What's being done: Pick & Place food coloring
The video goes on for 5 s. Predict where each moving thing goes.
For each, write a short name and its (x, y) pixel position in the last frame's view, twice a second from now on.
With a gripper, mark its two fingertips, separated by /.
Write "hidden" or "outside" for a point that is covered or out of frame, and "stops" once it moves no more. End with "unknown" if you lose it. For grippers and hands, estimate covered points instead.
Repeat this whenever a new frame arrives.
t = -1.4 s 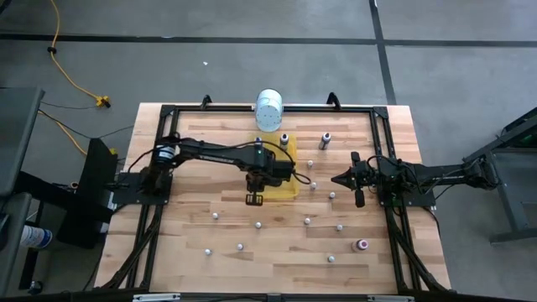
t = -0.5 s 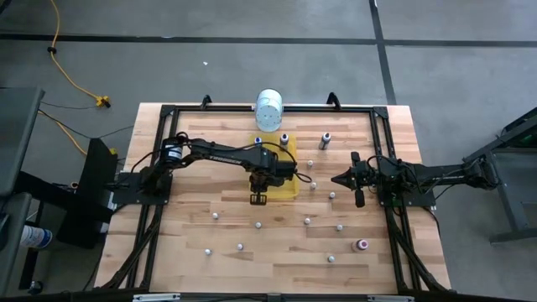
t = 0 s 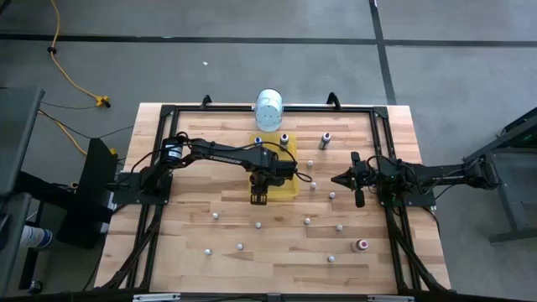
robot's left gripper: (260, 183)/(259, 189) (259, 181)/(258, 188) (262, 176)/(261, 184) (257, 172)/(257, 181) (240, 174)/(240, 182) (211, 182)/(214, 189) (209, 201)/(215, 207) (213, 211)/(219, 216) stops

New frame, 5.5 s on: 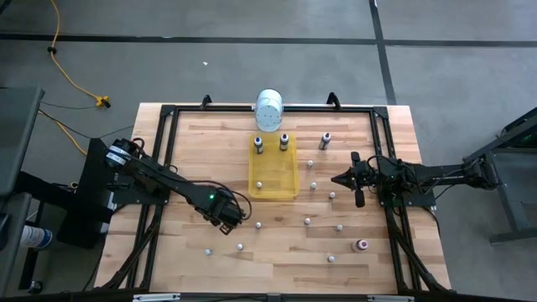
robot's left gripper: (215, 214)/(217, 216) (221, 213)/(223, 215) (239, 198)/(240, 200) (255, 187)/(256, 189) (265, 182)/(266, 184) (270, 182)/(271, 184) (267, 182)/(268, 184) (267, 184)/(267, 186) (265, 186)/(265, 188) (265, 184)/(266, 190) (267, 180)/(268, 186)

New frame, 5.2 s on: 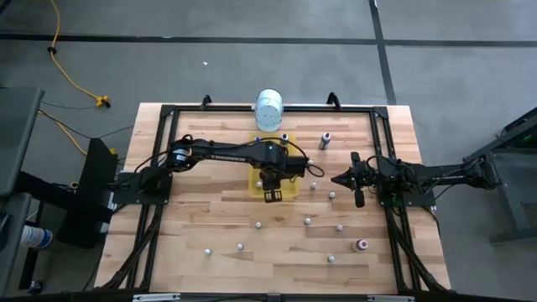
robot's left gripper: (270, 178)/(271, 183) (266, 183)/(267, 189) (244, 200)/(246, 206) (211, 213)/(214, 219) (194, 234)/(196, 243) (197, 241)/(193, 255) (205, 244)/(196, 255) (214, 246)/(205, 256) (213, 247)/(205, 256) (210, 250)/(206, 255) (209, 252)/(208, 254)

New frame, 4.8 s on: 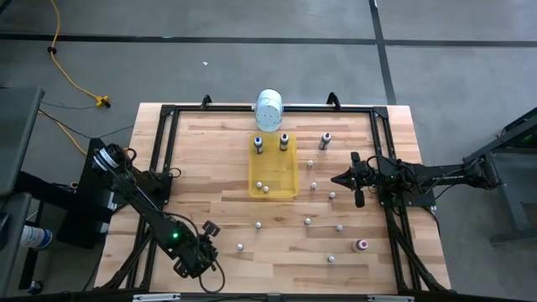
robot's left gripper: (209, 252)/(208, 254) (211, 255)/(210, 257) (222, 243)/(221, 245) (246, 206)/(247, 209) (266, 183)/(267, 185) (277, 175)/(278, 177) (276, 181)/(277, 183) (274, 184)/(275, 186) stops

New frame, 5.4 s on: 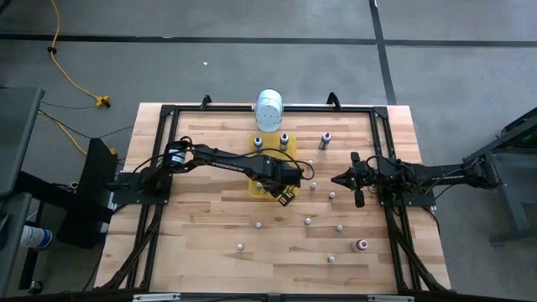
robot's left gripper: (274, 185)/(277, 189) (274, 182)/(279, 188) (271, 180)/(275, 187) (251, 199)/(252, 208) (237, 231)/(235, 240) (240, 242)/(234, 249) (243, 244)/(237, 250) (244, 243)/(238, 249) (244, 243)/(238, 249) (243, 244)/(239, 249) (241, 246)/(240, 248)

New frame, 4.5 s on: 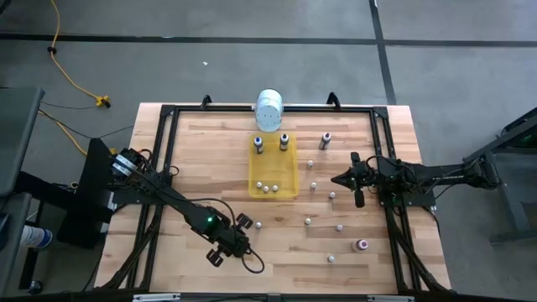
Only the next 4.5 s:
robot's left gripper: (243, 244)/(239, 249) (241, 246)/(240, 248) (248, 243)/(248, 245) (262, 223)/(262, 225) (266, 189)/(267, 191) (274, 172)/(275, 174) (284, 180)/(285, 182) (284, 184)/(285, 186) (285, 186)/(285, 187) (285, 181)/(287, 189)

